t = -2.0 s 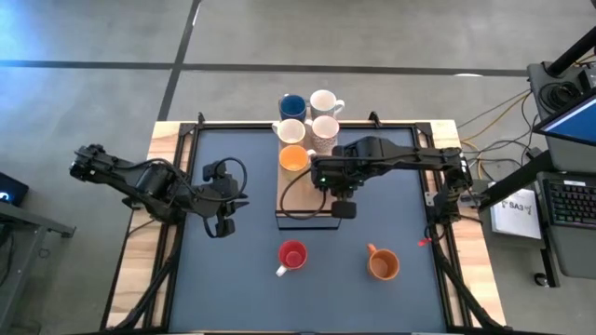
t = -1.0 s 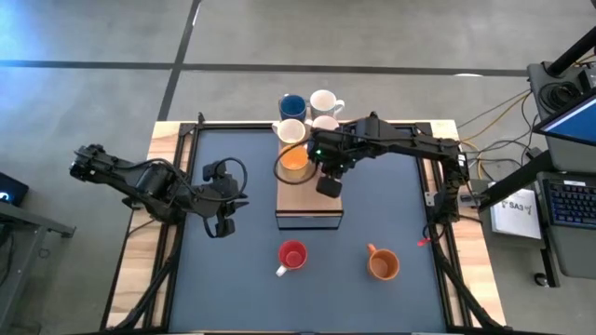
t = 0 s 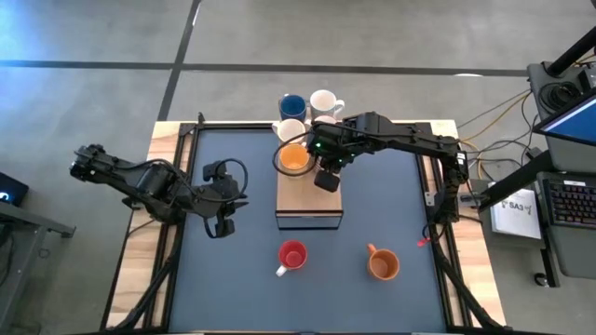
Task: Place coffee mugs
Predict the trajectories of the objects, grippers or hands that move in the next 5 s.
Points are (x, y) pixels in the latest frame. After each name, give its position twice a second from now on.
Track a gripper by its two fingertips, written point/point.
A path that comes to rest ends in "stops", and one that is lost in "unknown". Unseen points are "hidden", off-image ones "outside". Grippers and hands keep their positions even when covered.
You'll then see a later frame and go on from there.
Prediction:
terracotta orange mug: (383, 263) (383, 263) (383, 263) (383, 263) (383, 263) (383, 263) (383, 263) (380, 250) (376, 232) (366, 203) (354, 188)
robot's right gripper: (322, 163)/(322, 162) (321, 165)/(323, 161) (326, 159)/(327, 155) (341, 203)/(343, 199) (366, 269)/(369, 264) (367, 282)/(372, 275) (371, 277)/(376, 270) (370, 275)/(371, 275) (373, 245)/(373, 245) (361, 215)/(361, 214) (352, 200)/(352, 200)

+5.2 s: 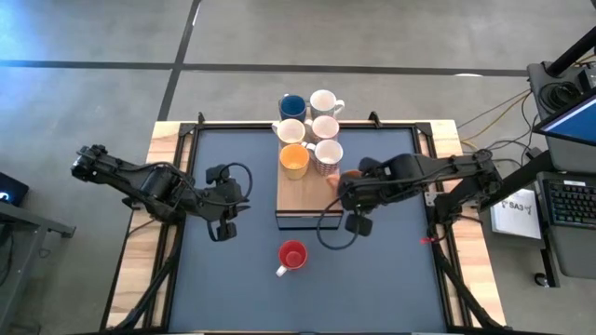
terracotta orange mug: (349, 185) (335, 188) (332, 192) stops
robot's right gripper: (347, 201)/(347, 200) (337, 202)/(337, 202) (333, 207)/(333, 207) (333, 208)/(333, 205) (330, 209)/(329, 206) stops

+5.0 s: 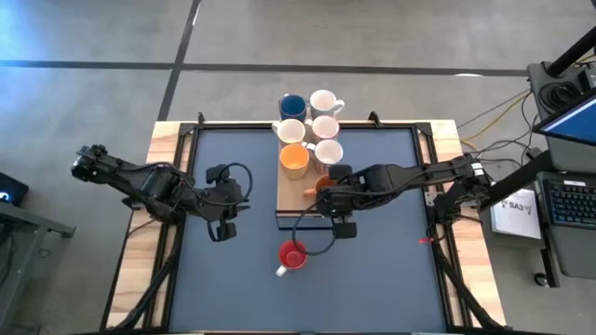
red mug with white handle: (292, 256) (292, 256) (292, 256) (292, 256) (292, 256) (292, 256) (292, 256) (292, 255) (292, 255) (279, 240) (264, 221)
robot's left gripper: (249, 201)/(250, 205) (249, 201)/(250, 205) (260, 222)/(260, 226) (275, 256)/(275, 261) (281, 274)/(279, 278) (285, 266)/(284, 269) (286, 264)/(285, 268) (289, 267)/(287, 271) (294, 269)/(292, 273) (285, 262)/(285, 263) (260, 251)/(260, 251)
robot's right gripper: (327, 206)/(326, 203) (324, 204)/(324, 201) (333, 196)/(333, 192) (340, 207)/(341, 204) (341, 218)/(342, 214) (343, 225)/(344, 222) (343, 225)/(343, 222) (343, 225)/(343, 222) (343, 225)/(343, 222) (344, 225)/(345, 222) (353, 225)/(353, 221)

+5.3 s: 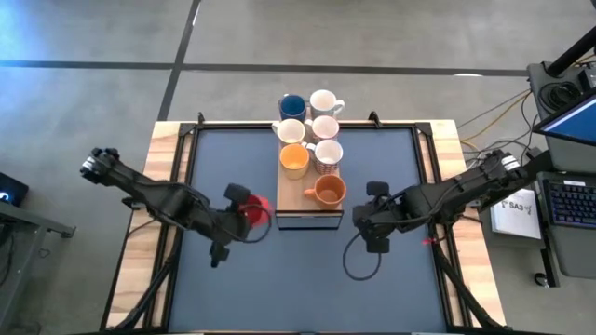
red mug with white handle: (255, 210) (260, 200) (265, 190) (267, 188) (268, 189) (273, 190) (275, 191) (276, 192) (282, 191) (286, 193) (289, 190)
robot's left gripper: (253, 228)/(252, 228) (258, 203)/(258, 203) (261, 203)/(260, 204) (261, 202)/(261, 203) (263, 202)/(263, 203) (264, 205)/(264, 206) (272, 202)/(272, 203) (272, 204)/(272, 204) (278, 204)/(277, 204) (278, 207)/(278, 208) (282, 204)/(282, 204)
robot's right gripper: (359, 221)/(359, 218) (364, 216)/(365, 213) (364, 218)/(364, 215) (372, 211)/(372, 208) (379, 202)/(379, 200) stops

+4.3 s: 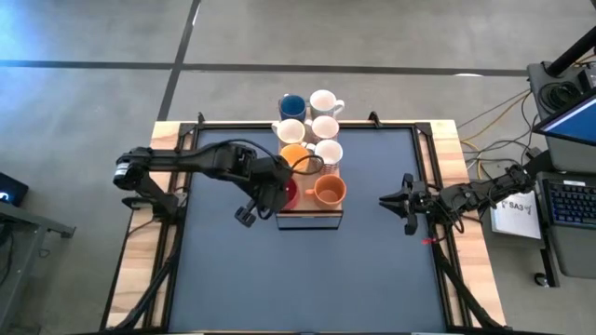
robot's left gripper: (278, 207)/(278, 207) (280, 206)/(280, 207) (283, 200)/(283, 201) (284, 200)/(283, 201) (286, 200)/(285, 202) (290, 200)/(287, 203) (294, 199)/(292, 202) (294, 195)/(292, 199) (295, 194)/(293, 199) (309, 198)/(305, 206) (326, 200)/(322, 209)

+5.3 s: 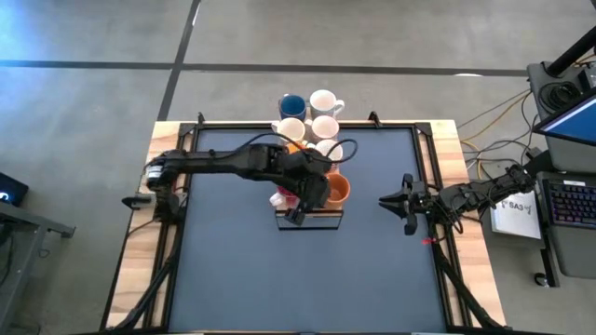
robot's left gripper: (329, 198)/(325, 207) (331, 199)/(327, 207) (330, 200)/(328, 204) (329, 201)/(327, 203) (327, 200)/(326, 203) (326, 202)/(326, 202) (321, 199)/(321, 199) stops

